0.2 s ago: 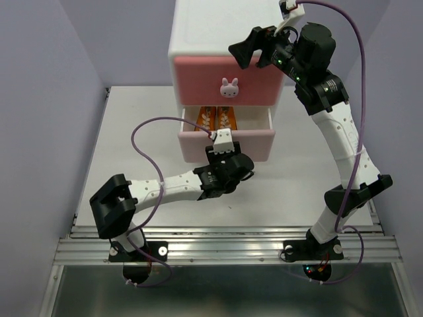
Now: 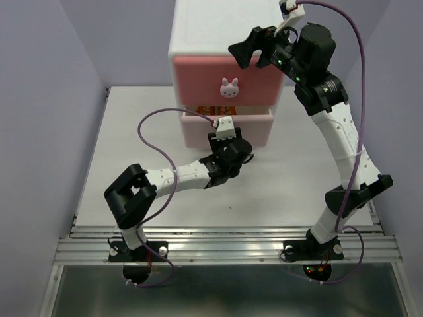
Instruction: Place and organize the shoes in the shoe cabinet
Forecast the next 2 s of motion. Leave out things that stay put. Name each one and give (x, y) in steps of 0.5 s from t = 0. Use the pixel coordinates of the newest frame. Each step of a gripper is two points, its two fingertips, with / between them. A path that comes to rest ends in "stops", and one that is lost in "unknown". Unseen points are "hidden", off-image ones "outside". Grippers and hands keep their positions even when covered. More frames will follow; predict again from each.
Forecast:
robot's left gripper: (219, 138)/(233, 136) (217, 128)/(233, 125) (194, 120)/(217, 111) (157, 111)/(180, 95) (100, 121)/(118, 102)
robot's right gripper: (229, 49)/(251, 42) (229, 50)/(251, 42) (230, 37)/(253, 33) outside/(323, 14) (323, 90)/(342, 105)

